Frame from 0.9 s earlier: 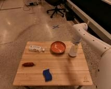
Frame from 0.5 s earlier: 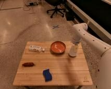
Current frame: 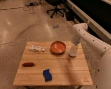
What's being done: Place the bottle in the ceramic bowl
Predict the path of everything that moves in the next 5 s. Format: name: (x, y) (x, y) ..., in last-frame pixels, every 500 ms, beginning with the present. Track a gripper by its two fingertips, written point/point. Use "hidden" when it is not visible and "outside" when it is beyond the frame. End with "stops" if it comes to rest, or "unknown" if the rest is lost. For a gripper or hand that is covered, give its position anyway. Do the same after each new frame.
white plastic bottle: (36, 49) (36, 49) (36, 49) (36, 49) (36, 49) (36, 49) (36, 49) (36, 49) (36, 49) (35, 50) (39, 46)
robot's right gripper: (74, 52)/(70, 43) (74, 52)/(70, 43) (74, 52)/(70, 43) (73, 52)/(69, 43) (63, 50)/(59, 42) (52, 51)/(49, 42) (44, 52)/(41, 45) (41, 52)/(39, 45) (39, 52)/(38, 47) (38, 50)/(37, 49) (41, 46)/(40, 45)

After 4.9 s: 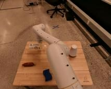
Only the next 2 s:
white plastic bottle: (37, 47) (45, 43) (52, 43) (57, 43) (59, 44)
robot's right gripper: (40, 46)/(39, 46) (48, 42)/(47, 42) (54, 44)/(54, 42) (60, 46)/(57, 40) (62, 47)/(59, 40)

